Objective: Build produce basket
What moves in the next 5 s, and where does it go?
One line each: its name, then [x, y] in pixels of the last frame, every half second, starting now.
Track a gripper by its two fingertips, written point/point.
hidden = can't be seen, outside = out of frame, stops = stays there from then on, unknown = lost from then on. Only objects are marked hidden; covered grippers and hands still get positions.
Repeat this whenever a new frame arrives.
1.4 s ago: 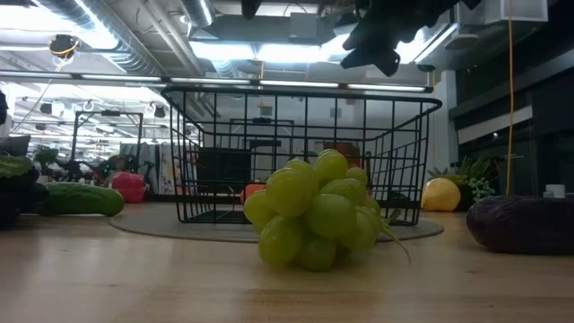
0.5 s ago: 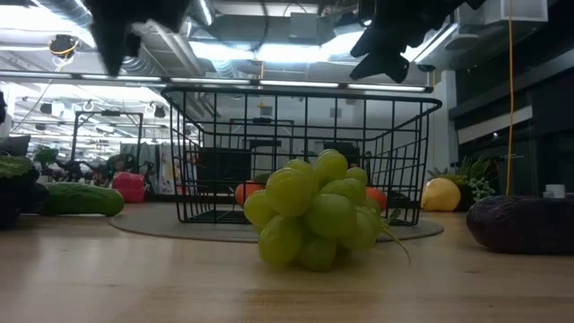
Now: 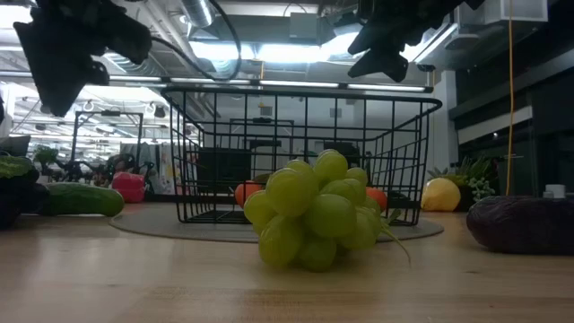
green cucumber: [74, 199] [74, 199] [74, 199] [74, 199] [78, 196] [100, 152] [169, 70] [244, 33] [265, 34] [277, 151] [282, 197]
robot's left gripper: [63, 115]/[56, 106] [84, 159]/[84, 152] [80, 174]/[76, 171] [62, 199]/[53, 201] [59, 204]/[53, 206] [101, 153]/[99, 153] [181, 67]/[187, 68] [267, 5]/outside [273, 25]/[274, 8] [269, 34]/[270, 14] [263, 40]/[264, 21]
robot's right gripper: [345, 61]/[346, 82] [343, 59]/[344, 80] [342, 57]/[343, 78] [342, 57]/[343, 78] [342, 58]/[343, 79] [343, 58]/[344, 79] [343, 59]/[344, 80] [343, 59]/[344, 79] [343, 59]/[344, 80] [351, 55]/[353, 80] [556, 39]/[538, 86]

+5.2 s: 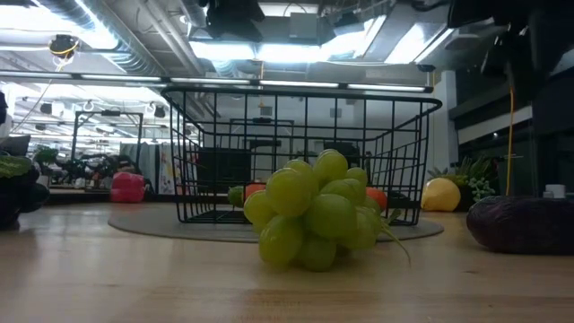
purple eggplant: [531, 224] [530, 224] [529, 224] [545, 222] hidden [408, 8] [304, 75] [243, 173] [240, 181] [237, 189] [237, 189]
robot's left gripper: [263, 40]/[264, 21] [263, 39]/[264, 21] [263, 39]/[264, 21] [264, 40]/[264, 24] [264, 40]/[264, 24] [262, 42]/[262, 27] [253, 50]/[251, 36] [224, 70]/[224, 58] [116, 84]/[114, 72] [15, 95]/outside outside
robot's right gripper: [539, 87]/[520, 115] outside/[554, 197] outside outside outside [373, 15]/[374, 15] [320, 41]/[327, 47] [364, 64]/[372, 65] [389, 38]/[394, 39] outside outside

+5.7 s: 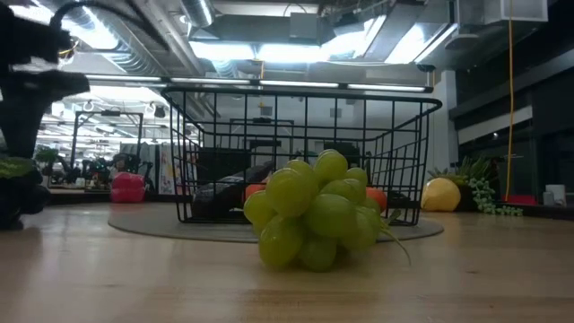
dark grape bunch with leaves: [14, 192] [27, 191] [18, 115] [13, 70] [233, 1] [256, 12] [294, 132] [302, 161] stops
robot's left gripper: [20, 169]/outside [28, 206]/outside outside [61, 7]/[51, 0] outside [270, 24]/[271, 17] [272, 44]/[277, 30] [259, 46]/[261, 30] [206, 46]/[205, 23] [149, 28]/outside [156, 31]/[151, 1]
robot's right gripper: outside outside outside outside outside outside [434, 20]/[439, 25] [418, 3]/[424, 16] [395, 5]/[395, 23] [380, 12]/[352, 38] [337, 131]/[284, 120]

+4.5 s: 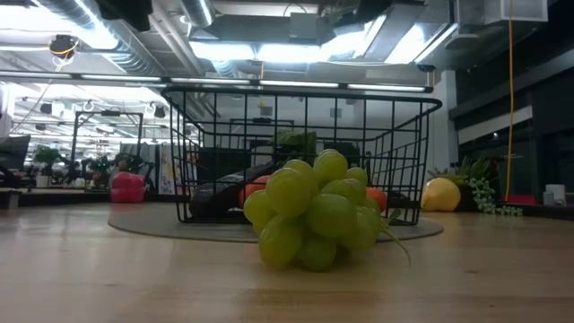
green grape bunch: [314, 212] [312, 212] [309, 213] [307, 214] [320, 143] [332, 72] [345, 2] [342, 0] [348, 1] [338, 17] [324, 36]
robot's left gripper: [149, 28]/outside [156, 31]/[151, 1] [160, 32]/[156, 3] [163, 34]/[160, 6] [163, 34]/[160, 6] [163, 34]/[160, 6] [165, 34]/[163, 8] [173, 37]/[173, 13] [139, 34]/[141, 22] [133, 32]/[144, 19] [116, 20]/[131, 9]
robot's right gripper: [380, 12]/[352, 38] [337, 131]/[284, 120] [317, 168]/[267, 157] [331, 276]/[283, 243] [366, 237]/[361, 234] [354, 43]/[353, 43] outside outside outside [359, 10]/[360, 10] [316, 26]/[315, 26]

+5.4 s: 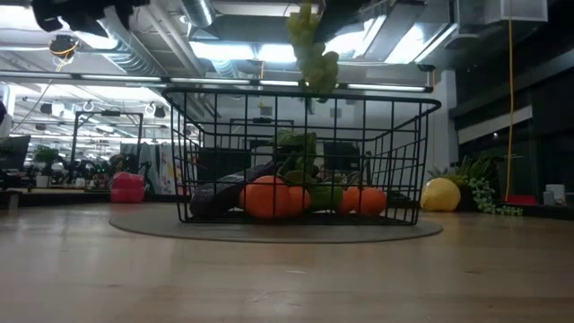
green grape bunch: [313, 51] [313, 56] [312, 62] [314, 74] [322, 141] [324, 155] stops
red bell pepper: [127, 188] [127, 188] [127, 188] [127, 188] [128, 187] [111, 187] [107, 187] [103, 187] [88, 187] [80, 187] [80, 187]
robot's left gripper: [119, 32]/[137, 26] [136, 79]/[153, 85] [143, 130]/[157, 135] [135, 164]/[150, 169] [140, 172]/[154, 175] [131, 191]/[147, 193] [151, 147]/[165, 151] [128, 169]/[143, 174] [118, 180]/[136, 184] [118, 160]/[128, 166] [117, 168]/[122, 175]
robot's right gripper: [314, 49]/[314, 49] [315, 61]/[315, 61] [314, 61]/[314, 61] [317, 62]/[317, 64] [319, 44]/[320, 60] [338, 38]/[333, 56] [340, 39]/[335, 57] [340, 39]/[336, 57] [342, 40]/[337, 57] [348, 43]/[343, 60] [349, 41]/[344, 59]

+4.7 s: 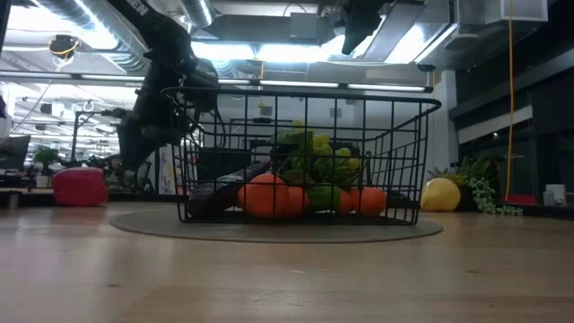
red bell pepper: [80, 187] [80, 187] [80, 187] [61, 186] stops
robot's left gripper: [122, 162]/[129, 169] [112, 171]/[117, 177] [107, 171]/[110, 178] [85, 174]/[87, 181] [86, 176]/[88, 180] [82, 175]/[86, 180] [83, 175]/[86, 181] [83, 176]/[85, 179] [88, 179]/[88, 179] [84, 140]/[84, 140] [37, 171]/[37, 171]
robot's right gripper: [348, 43]/[343, 60] [350, 39]/[345, 57] [352, 37]/[346, 56] [377, 23]/[366, 46] [391, 16]/[376, 39] [393, 13]/[378, 37] [389, 23]/[377, 43] [393, 25]/[383, 45] [452, 15]/[434, 35] [464, 10]/[450, 27] [468, 5]/[453, 22]

